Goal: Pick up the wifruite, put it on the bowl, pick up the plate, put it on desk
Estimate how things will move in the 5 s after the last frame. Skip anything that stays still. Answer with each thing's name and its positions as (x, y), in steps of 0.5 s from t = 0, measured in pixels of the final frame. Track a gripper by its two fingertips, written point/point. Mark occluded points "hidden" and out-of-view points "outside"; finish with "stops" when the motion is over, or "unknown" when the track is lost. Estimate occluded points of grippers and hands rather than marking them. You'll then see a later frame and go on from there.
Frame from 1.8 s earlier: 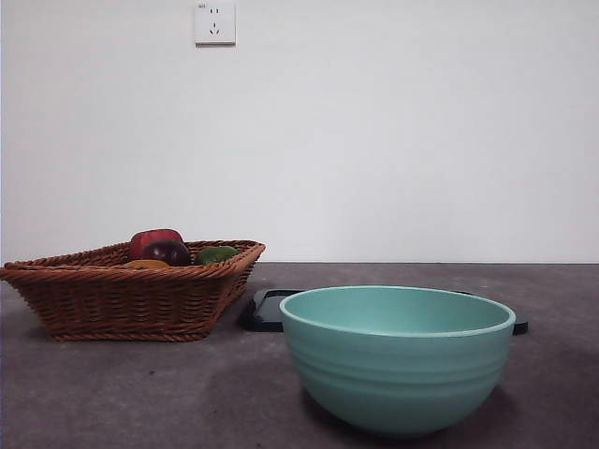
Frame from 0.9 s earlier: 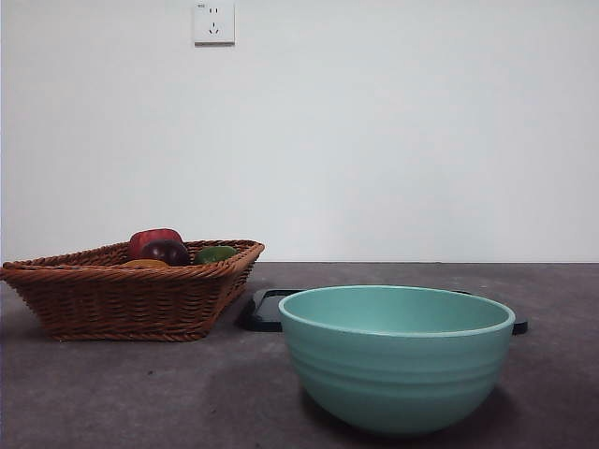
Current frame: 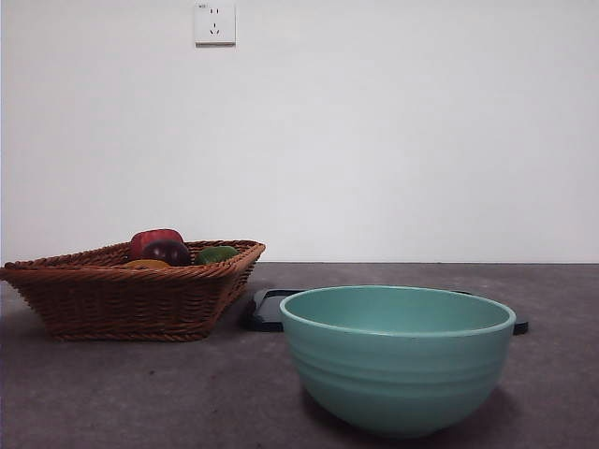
orange fruit: (143, 285) (143, 285) (143, 285) (143, 285) (143, 285) (143, 285) (143, 285) (143, 285) (143, 285) (141, 268) (138, 181)
left gripper: outside outside outside outside outside outside (35, 93)/(127, 22) (82, 192)/(173, 162) (97, 268)/(186, 258) (103, 280)/(178, 278) (108, 186)/(177, 197)

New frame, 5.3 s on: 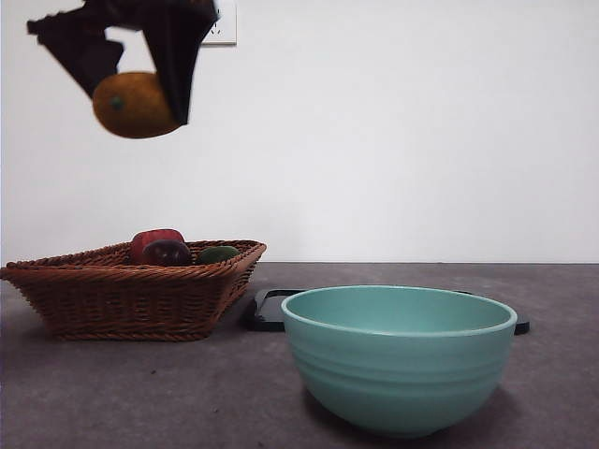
orange fruit: (138, 105) (284, 103) (378, 236) (387, 330) (392, 344) (398, 356) stops
left gripper: (101, 105)/(183, 123) (240, 112)/(344, 123) (334, 247)/(437, 261) (347, 344)/(443, 358) (339, 347)/(450, 361) (319, 203)/(455, 171) outside outside outside outside outside

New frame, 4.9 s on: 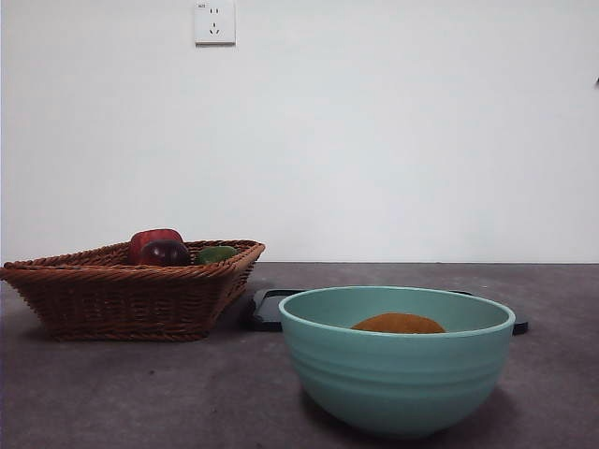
orange fruit: (398, 356) (398, 356) (388, 353) (375, 351) (370, 277) hidden (360, 279) hidden hidden hidden hidden
teal bowl: (397, 358) (397, 358) (398, 359) (394, 358) (387, 283) (367, 233) (365, 273) (365, 284) stops
right gripper: (596, 86)/(597, 126) (463, 232)/(575, 261) (441, 339)/(552, 350) (462, 344)/(479, 343) (453, 268)/(465, 267) (417, 230)/(424, 232) (413, 269)/(419, 272) (438, 120)/(513, 125) outside outside outside

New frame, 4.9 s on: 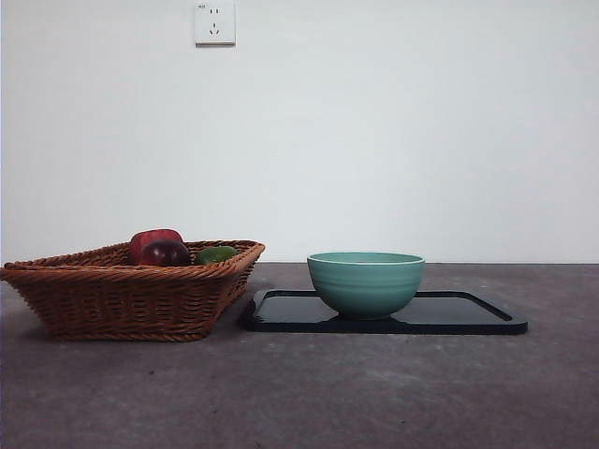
left gripper: outside outside outside (239, 26)/(313, 12) (279, 116)/(374, 93) (314, 185)/(408, 170) (334, 227)/(413, 227) (342, 272)/(408, 274) (348, 283)/(393, 284) (345, 275)/(379, 276) (298, 177)/(345, 184)

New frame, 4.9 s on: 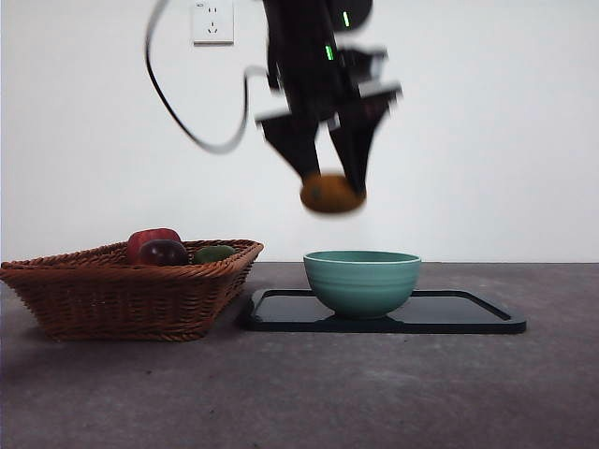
orange fruit: (332, 194) (205, 93) (146, 165) (139, 262) (139, 279) (147, 284) stops
left gripper: (314, 190)/(360, 196) (181, 82)/(237, 94) (120, 157)/(180, 166) (115, 258)/(174, 262) (105, 278)/(179, 277) (94, 181)/(184, 171) outside outside outside outside outside
right gripper: outside outside outside outside outside outside outside outside outside (420, 95)/(531, 124) (391, 161)/(480, 173)

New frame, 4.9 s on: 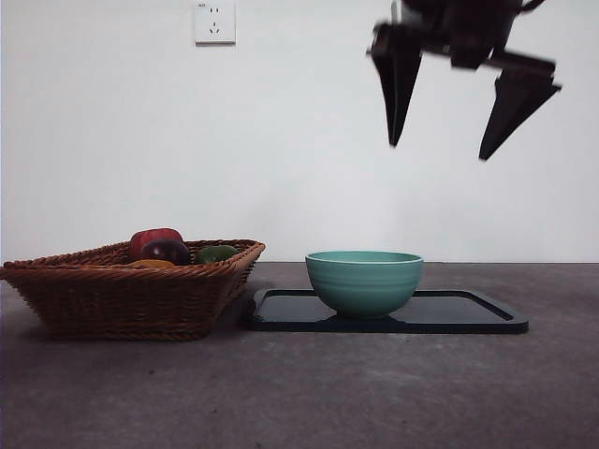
teal bowl: (364, 283) (364, 283) (365, 278) (367, 239) (384, 238) (403, 331) (406, 354) stops
right gripper: (393, 146)/(483, 159) (378, 265)/(458, 269) (397, 260)/(436, 264) (417, 223)/(424, 224) (439, 215)/(448, 214) (457, 302)/(468, 299) (437, 277)/(486, 287) (408, 218)/(501, 243) outside outside outside

